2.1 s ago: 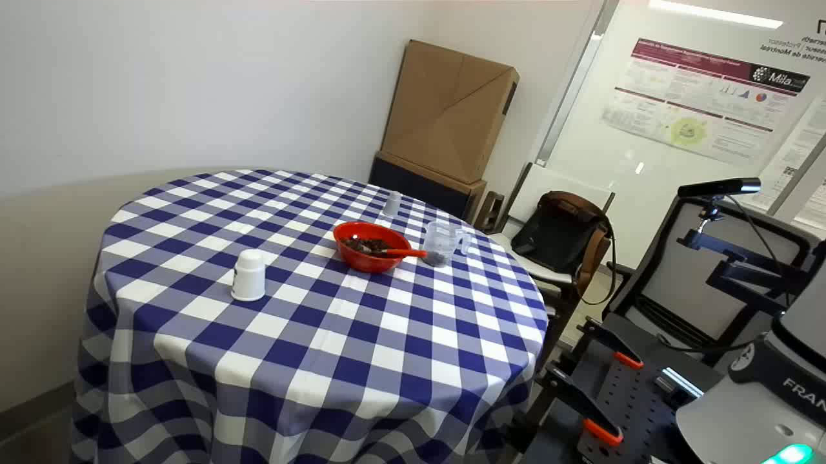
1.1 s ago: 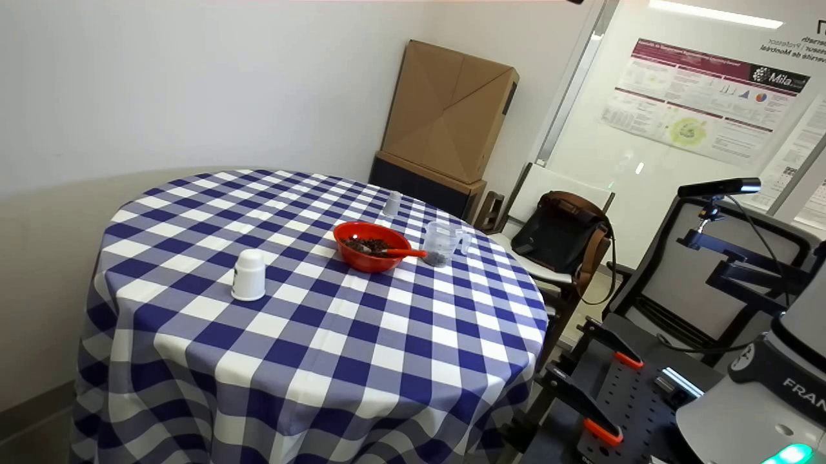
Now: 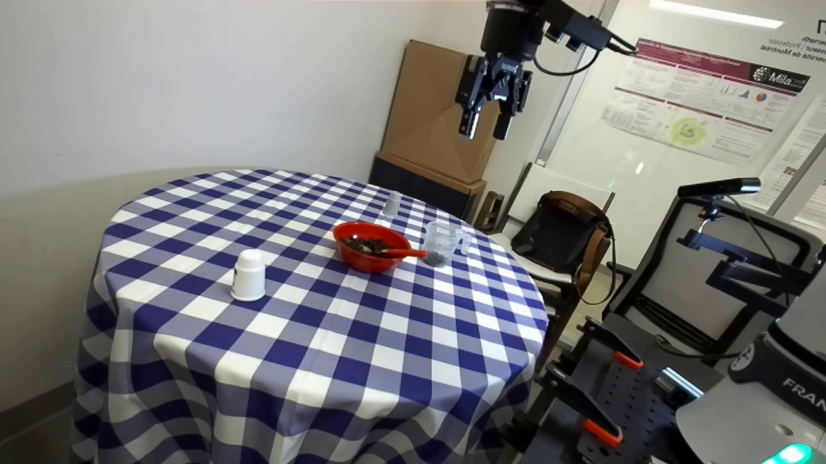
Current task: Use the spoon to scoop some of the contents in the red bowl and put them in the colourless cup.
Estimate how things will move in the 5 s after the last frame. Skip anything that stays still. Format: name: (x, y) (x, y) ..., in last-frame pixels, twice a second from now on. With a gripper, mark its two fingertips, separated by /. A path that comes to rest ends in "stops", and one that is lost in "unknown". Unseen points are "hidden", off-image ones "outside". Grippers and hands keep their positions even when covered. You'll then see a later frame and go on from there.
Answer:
metal spoon with red handle: (383, 250) (383, 250) (383, 250) (383, 250) (383, 250) (383, 250) (383, 250) (383, 250) (381, 250) (380, 246) (377, 233)
gripper: (497, 139)/(466, 139) (474, 169)/(442, 171) (444, 191)/(412, 196) (433, 216)/(402, 224) (436, 234)/(407, 245) (429, 239)/(400, 250) (421, 244)/(392, 256) (419, 253)/(400, 262) (414, 258)/(408, 260) (413, 256)/(407, 258) (405, 240)/(399, 242)

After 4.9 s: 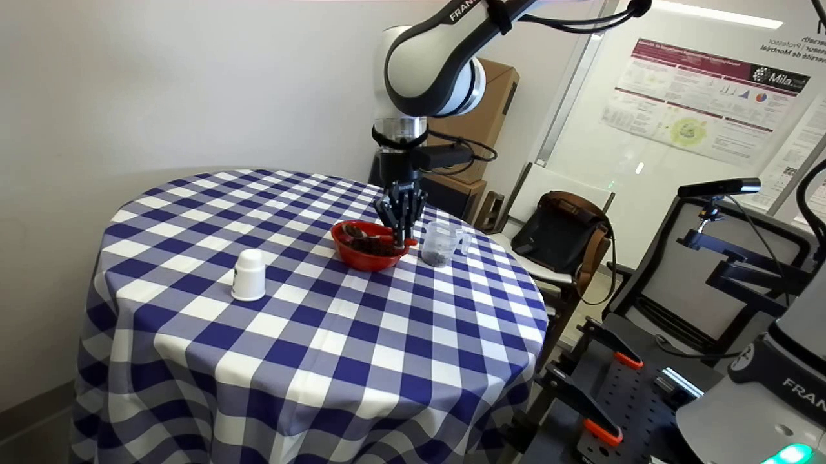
metal spoon with red handle: (376, 237) (381, 221) (403, 209) (443, 204) (474, 204) (491, 206) (492, 211) (486, 216) (479, 217) stops
gripper: (407, 245)/(401, 247) (410, 230)/(404, 232) (435, 217)/(429, 219) (474, 208)/(468, 209) (507, 212)/(501, 214) (523, 211)/(518, 213) (521, 214)/(516, 218) (519, 224)/(514, 228) (508, 223)/(503, 227) stops

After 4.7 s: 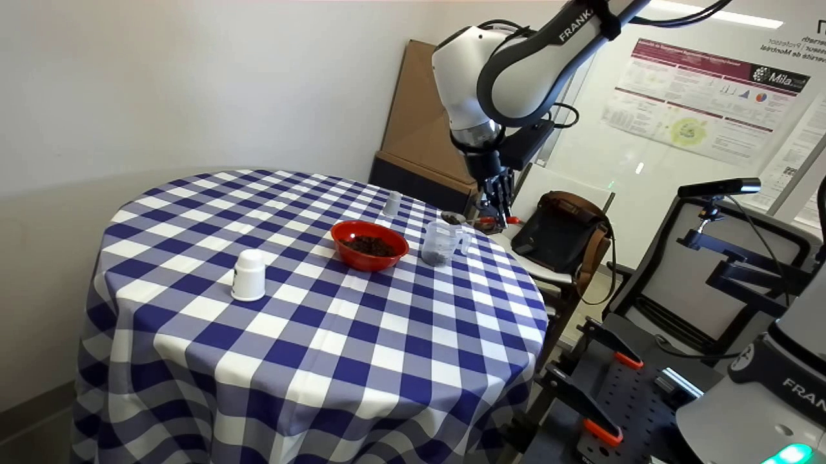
metal spoon with red handle: (478, 220) (477, 212) (476, 204) (475, 204) (447, 192) (420, 194) (413, 219) (409, 239) (396, 245) (383, 248) (379, 250)
gripper: (507, 221)/(503, 226) (510, 213)/(507, 219) (509, 202)/(506, 209) (509, 198)/(507, 204) (485, 198)/(482, 205) (451, 193)/(446, 198) (448, 225)/(443, 230) (445, 243)/(440, 248) (429, 248)/(424, 253) (413, 252)/(407, 256) (413, 243)/(392, 254)

